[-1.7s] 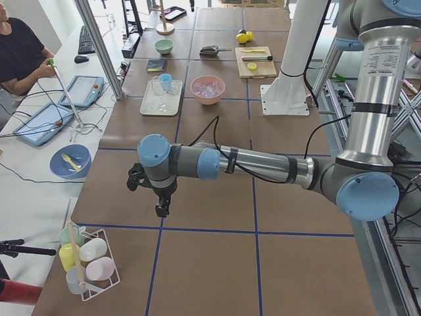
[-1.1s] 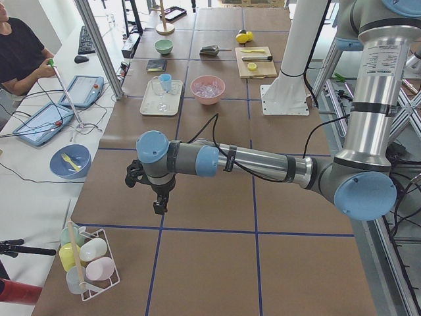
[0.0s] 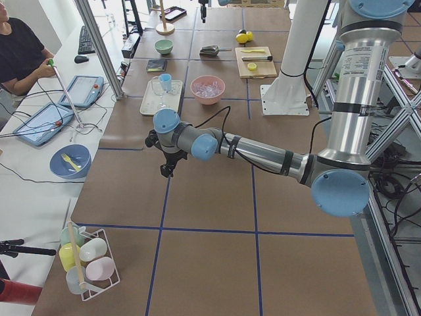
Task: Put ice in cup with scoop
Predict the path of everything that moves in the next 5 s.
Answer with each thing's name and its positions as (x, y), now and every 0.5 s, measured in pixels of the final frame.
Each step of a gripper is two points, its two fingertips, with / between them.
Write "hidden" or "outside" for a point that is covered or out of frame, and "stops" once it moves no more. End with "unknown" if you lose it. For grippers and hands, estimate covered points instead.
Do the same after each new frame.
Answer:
metal scoop: (212, 51) (212, 51) (212, 51) (212, 51) (212, 50) (211, 47) (210, 43) (210, 41) (209, 50) (207, 57) (210, 62)
robot's left gripper: (172, 175)/(184, 160) (179, 147)/(196, 138) (192, 125)/(209, 122) (192, 118)/(209, 115) (192, 118)/(208, 115) (192, 118)/(208, 115) (193, 117)/(209, 115) (202, 111)/(217, 110) stops
robot's right gripper: (205, 22)/(204, 19) (215, 30)/(216, 26) (223, 41)/(224, 37) (225, 50)/(227, 45) (227, 54)/(228, 49) (228, 54)/(228, 51) (230, 46)/(229, 45) (229, 40)/(228, 39) (227, 49)/(226, 48) (226, 54)/(224, 53) (228, 54)/(226, 52)

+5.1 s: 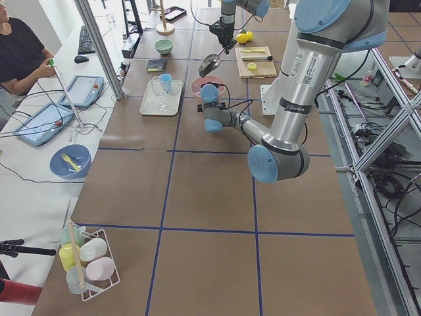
metal scoop: (210, 63) (212, 64) (212, 66) (212, 69) (213, 71) (214, 73) (215, 75) stops
robot's right gripper: (228, 53)/(226, 51) (229, 50)/(226, 48) (226, 48)/(223, 47) (224, 49)/(221, 48) (223, 48)/(220, 47) (224, 51)/(221, 50) (226, 56)/(222, 55) (225, 59)/(222, 58) (226, 62)/(223, 61) stops

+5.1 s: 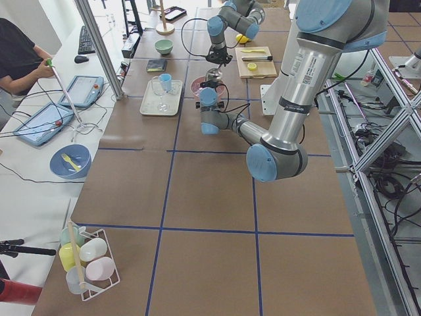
metal scoop: (213, 78) (212, 78) (211, 78) (210, 77) (210, 77) (206, 73) (200, 66) (193, 63) (186, 62) (180, 60) (180, 60)
robot's right gripper: (226, 65)/(223, 64) (226, 68)/(223, 67) (225, 70)/(223, 69) (226, 71)/(223, 70) (225, 72)/(222, 71) (225, 71)/(223, 70) (221, 66)/(218, 65) (211, 58)/(209, 57) (202, 57)/(200, 55) (203, 54)/(201, 52) (203, 51)/(202, 49)

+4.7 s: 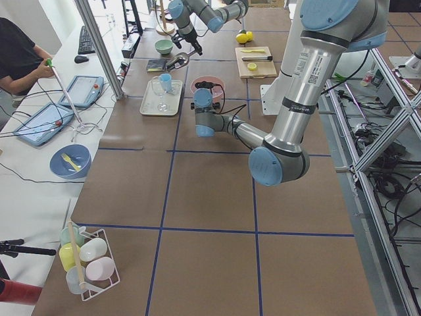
metal scoop: (180, 61) (180, 59) (180, 58) (182, 54) (186, 48) (191, 43) (196, 41) (204, 46) (209, 49) stops
robot's left gripper: (198, 108)/(214, 108) (198, 108)/(214, 108) (198, 108)/(214, 108) (198, 108)/(214, 108) (196, 108)/(212, 108) (188, 110)/(204, 110) (183, 114)/(200, 114) (182, 117)/(199, 116) (183, 118)/(199, 117) (183, 119)/(200, 117) (177, 123)/(195, 121)
robot's right gripper: (203, 53)/(201, 52) (203, 50)/(201, 48) (202, 45)/(200, 43) (201, 42)/(199, 40) (204, 41)/(202, 39) (211, 43)/(211, 40) (217, 47)/(217, 45) (226, 50)/(226, 49) (229, 53)/(229, 51) (229, 54)/(229, 50) (228, 50)/(229, 43)

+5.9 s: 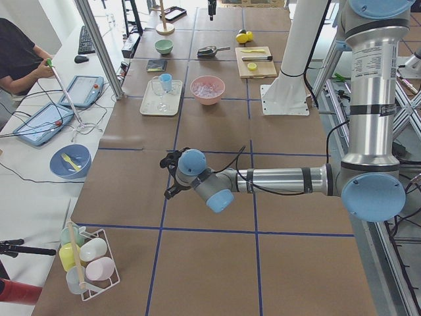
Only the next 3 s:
robot's left gripper: (172, 193)/(188, 181) (182, 219)/(193, 199) (183, 204)/(190, 183) (179, 207)/(188, 186) (171, 216)/(181, 194) (171, 218)/(182, 196) (173, 220)/(183, 198)
robot's right gripper: (213, 20)/(216, 15) (212, 10)/(213, 6) (211, 7)/(213, 2) (211, 7)/(212, 2) (209, 8)/(209, 3) (208, 10)/(209, 5) (208, 11)/(208, 6)

